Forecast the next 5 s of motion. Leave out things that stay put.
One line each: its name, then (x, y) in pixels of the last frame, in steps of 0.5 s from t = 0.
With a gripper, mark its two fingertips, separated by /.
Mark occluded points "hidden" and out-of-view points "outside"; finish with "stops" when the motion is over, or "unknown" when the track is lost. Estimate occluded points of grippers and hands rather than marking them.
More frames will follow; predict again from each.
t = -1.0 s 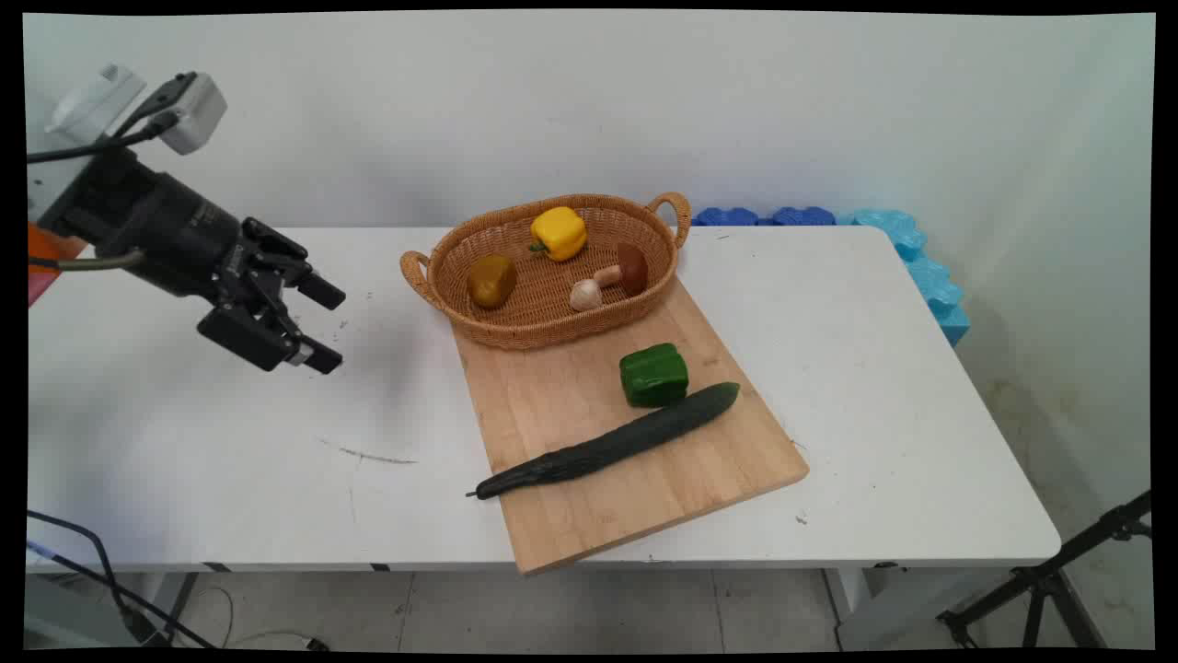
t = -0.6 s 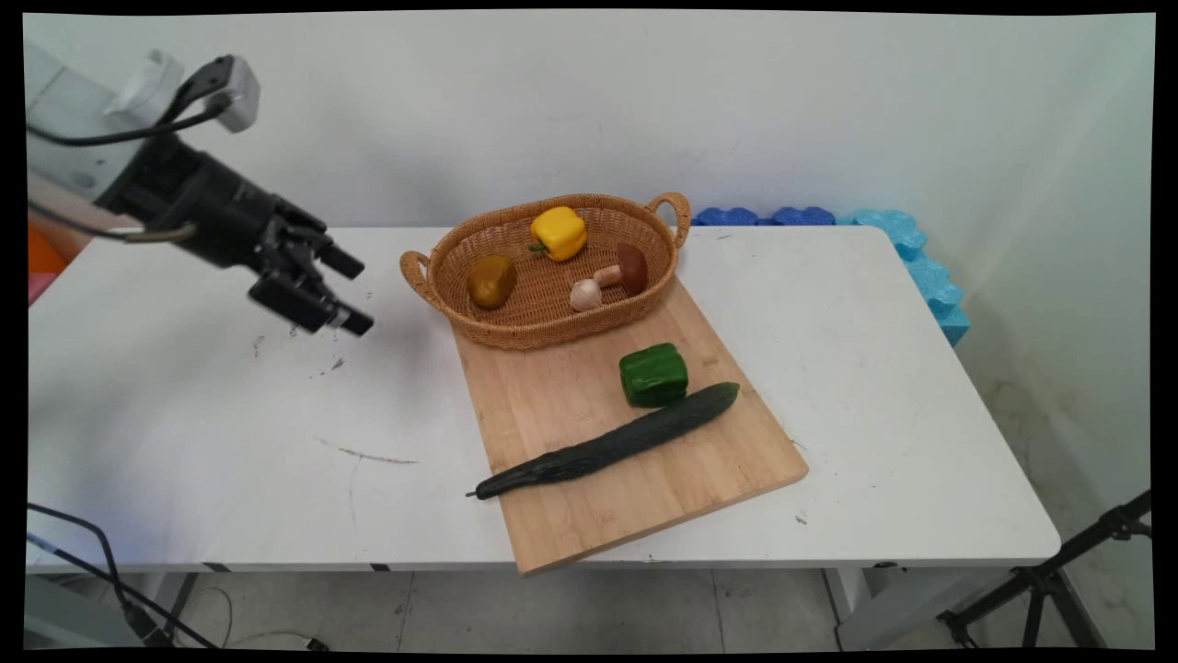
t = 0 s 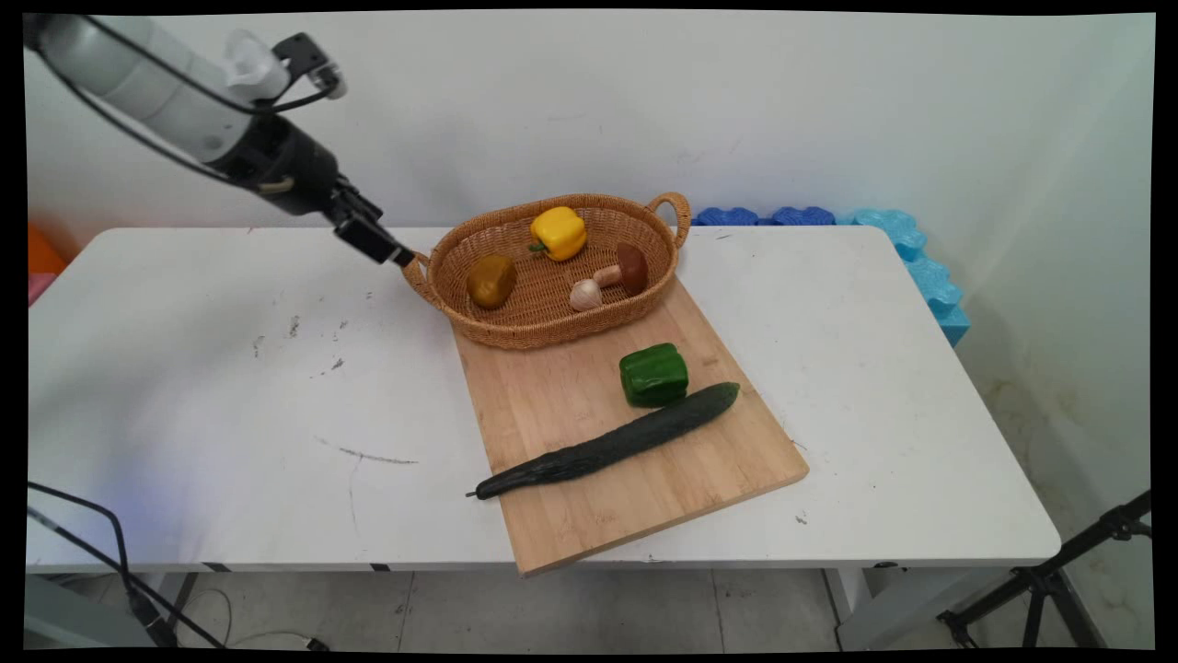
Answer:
brown potato: (491, 282) (491, 282) (491, 282) (491, 282) (492, 282) (497, 280) (507, 268) (511, 231) (511, 235) (516, 297) (521, 360)
robot gripper: (405, 263)/(409, 254) (462, 256)/(466, 245) (495, 269)/(481, 258) (509, 277)/(476, 266) (517, 284)/(479, 271) (516, 286)/(486, 273) (525, 276)/(495, 261) (528, 241)/(508, 223) (521, 250)/(509, 223) (522, 316)/(513, 283) (524, 382)/(516, 343)

